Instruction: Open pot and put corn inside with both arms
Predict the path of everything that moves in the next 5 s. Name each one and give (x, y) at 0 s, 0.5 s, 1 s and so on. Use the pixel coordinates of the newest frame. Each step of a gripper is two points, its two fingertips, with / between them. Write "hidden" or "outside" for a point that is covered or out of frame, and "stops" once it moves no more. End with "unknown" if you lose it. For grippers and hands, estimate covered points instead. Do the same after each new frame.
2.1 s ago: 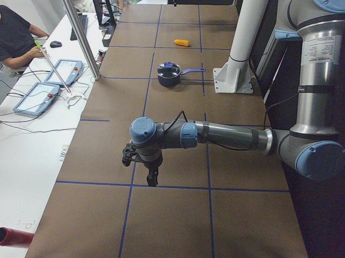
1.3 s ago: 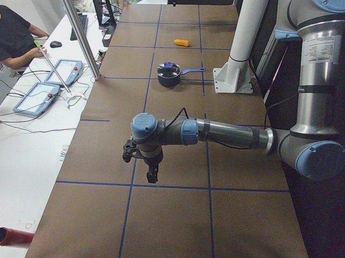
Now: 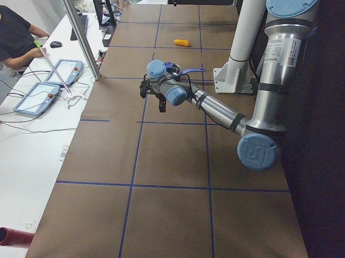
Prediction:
glass pot lid with blue knob: (169, 69) (169, 69) (169, 69) (169, 69) (169, 69) (169, 69) (168, 70) (165, 73) (164, 82) (167, 96) (168, 108)
robot's left gripper: (164, 111)/(165, 97) (176, 77)/(176, 66) (175, 67)/(175, 59) (171, 68)/(172, 60) (170, 69)/(170, 62) (170, 70)/(170, 63) (169, 66)/(169, 61) (166, 70)/(166, 64) (166, 94)/(168, 87) (170, 105)/(171, 98) (169, 107)/(170, 101)
robot's right gripper: (176, 6)/(176, 2) (176, 6)/(176, 2) (176, 6)/(176, 3) (176, 6)/(176, 3) (176, 6)/(176, 3) (176, 6)/(176, 3) (176, 7)/(176, 3) (176, 7)/(176, 4) (177, 9)/(176, 6) (177, 10)/(176, 7) (177, 14)/(176, 10)

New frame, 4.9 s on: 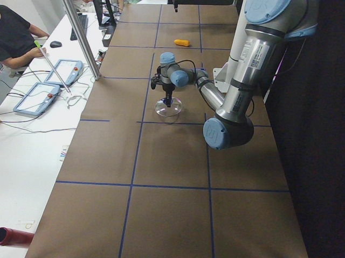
yellow corn cob: (182, 42) (182, 42) (182, 42) (182, 42) (182, 42) (182, 42) (180, 43) (178, 45) (175, 50) (173, 60) (170, 69)
robot's left gripper: (169, 107)/(170, 100) (169, 107)/(170, 101) (169, 110)/(170, 100) (164, 117)/(165, 107) (160, 123)/(162, 112) stops
robot's right gripper: (177, 12)/(176, 9) (175, 19)/(175, 16) (174, 24)/(175, 21) (175, 34)/(176, 31) (178, 41)/(181, 37) (181, 44)/(183, 40) (182, 43)/(183, 42) (180, 43)/(181, 42) (173, 54)/(175, 54) (170, 63)/(173, 62) (168, 67)/(171, 65)

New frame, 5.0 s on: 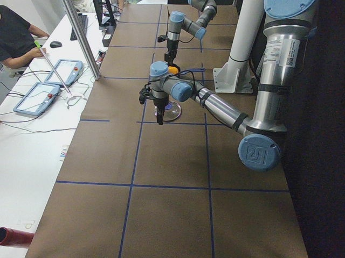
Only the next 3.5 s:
robot's left gripper: (161, 124)/(163, 112) (161, 125)/(163, 113) (154, 133)/(160, 121) (140, 163)/(148, 147) (142, 174)/(149, 157) (143, 173)/(149, 155) (144, 174)/(151, 156) (142, 172)/(149, 155)
robot's right gripper: (168, 67)/(171, 65) (164, 58)/(170, 55) (161, 30)/(164, 27) (168, 13)/(168, 9) (174, 6)/(173, 2) (176, 6)/(175, 2) (175, 5)/(174, 1) (173, 4)/(172, 0)

